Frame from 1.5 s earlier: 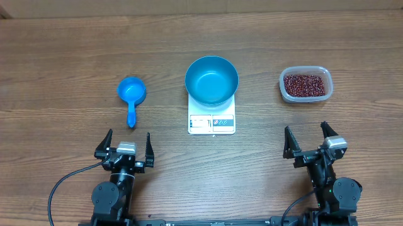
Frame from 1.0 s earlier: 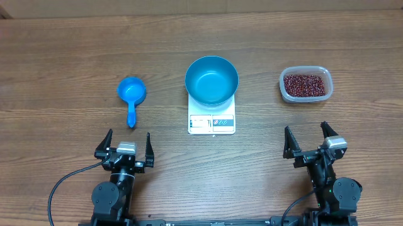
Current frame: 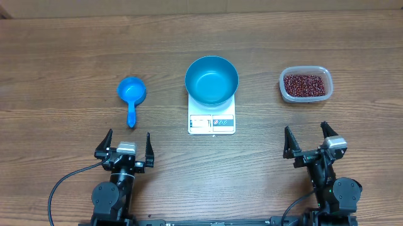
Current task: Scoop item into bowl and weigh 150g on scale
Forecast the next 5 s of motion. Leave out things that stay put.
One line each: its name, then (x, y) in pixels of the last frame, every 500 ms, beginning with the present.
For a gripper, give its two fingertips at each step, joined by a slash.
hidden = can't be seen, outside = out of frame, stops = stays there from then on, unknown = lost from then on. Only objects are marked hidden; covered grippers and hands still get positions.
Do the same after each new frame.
robot's left gripper: (113, 131)/(148, 134) (113, 131)/(148, 134) (113, 131)/(148, 134) (113, 131)/(148, 134) (113, 131)/(148, 134) (113, 131)/(148, 134) (113, 131)/(148, 134) (113, 130)/(147, 134) (113, 132)/(149, 137) (105, 111)/(146, 119) (123, 56)/(160, 62)

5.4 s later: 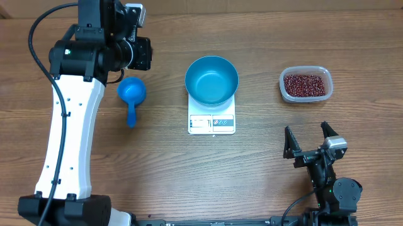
robot's left gripper: (149, 51)/(150, 52) (139, 66)/(139, 66) (138, 82)/(138, 82) (122, 109)/(154, 102) (113, 116)/(141, 107) (122, 126)/(142, 119) (127, 120)/(145, 114) (130, 121)/(144, 114) (131, 110)/(141, 104) (132, 107)/(138, 104) (137, 107)/(140, 106)

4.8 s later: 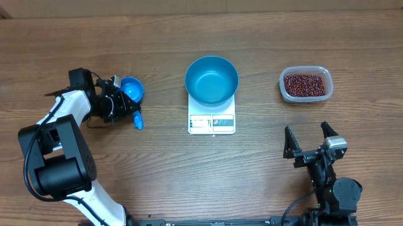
blue measuring scoop: (131, 96) (130, 92) (130, 80) (135, 70) (148, 71) (162, 73) (160, 55) (172, 46) (196, 53) (209, 53) (218, 47)
robot's left gripper: (135, 110)/(139, 107) (138, 102)/(139, 102) (140, 87)/(140, 87) (141, 78)/(141, 78) (157, 80)/(157, 80) (171, 83)/(171, 83) (166, 62)/(166, 62) (169, 59)/(169, 59) (207, 74)/(207, 73) (221, 67)/(221, 67) (224, 62)/(224, 62)
robot's right gripper: (289, 128)/(322, 123) (289, 128)/(322, 123) (289, 128)/(322, 123) (289, 128)/(322, 123) (288, 128)/(322, 123) (276, 135)/(307, 122) (288, 123)/(323, 109) (283, 101)/(286, 100) (245, 104)/(249, 102) (216, 102)/(216, 96) (210, 83)/(212, 81)

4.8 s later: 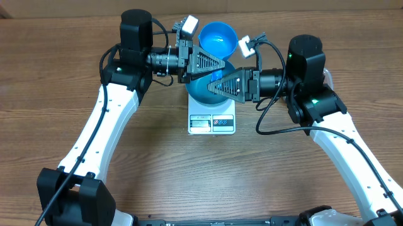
blue measuring scoop: (217, 48) (218, 46) (219, 44) (247, 47) (276, 53) (308, 66) (328, 60) stops
robot's left gripper: (223, 64)/(223, 64) (224, 62)/(224, 62) (224, 62)/(224, 62) (222, 64)/(226, 59) (206, 84)/(206, 84) (185, 100)/(185, 100) (199, 119)/(199, 120) (219, 119)/(219, 119) (219, 116)/(219, 116) (216, 119)/(217, 119) (216, 120)/(216, 120)
robot's right gripper: (210, 86)/(211, 83) (210, 78)/(212, 78) (211, 77)/(211, 77) (213, 72)/(213, 72) (265, 88)/(265, 88) (302, 93)/(302, 93) (316, 89)/(316, 89) stops

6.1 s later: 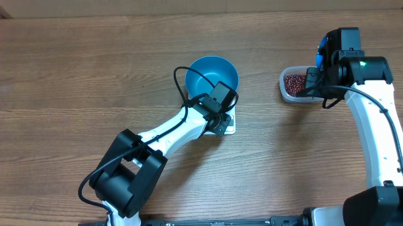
blue measuring scoop: (326, 60) (326, 60) (326, 60) (326, 60) (326, 60) (326, 60) (326, 60) (326, 60) (326, 62) (319, 69) (309, 80)
teal bowl: (212, 81) (214, 77) (215, 75) (217, 73) (218, 73) (217, 72) (218, 72) (219, 74) (219, 74) (219, 77) (220, 81)
robot's left gripper: (216, 121)/(216, 121) (216, 121)/(216, 121) (218, 118)/(218, 118) (215, 122)/(215, 122) (215, 123)/(215, 123) (215, 123)/(215, 123) (211, 128)/(211, 128) (212, 122)/(212, 122) (203, 84)/(221, 88) (193, 83)/(205, 83) (195, 93)/(201, 93)

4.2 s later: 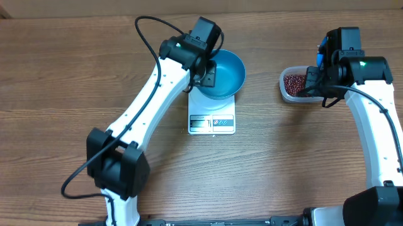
blue measuring scoop: (326, 63) (315, 73) (306, 83) (306, 83) (306, 83) (306, 84) stops
teal bowl: (219, 75) (219, 79) (219, 83) (216, 84) (213, 85) stops
robot's left gripper: (189, 78)/(208, 79) (197, 90)/(204, 89) (192, 93)/(198, 93) (187, 89)/(192, 89) (186, 86)/(189, 86) (179, 77)/(194, 76) (198, 88)/(207, 94) (224, 132)/(224, 132) (216, 122)/(216, 122) stops

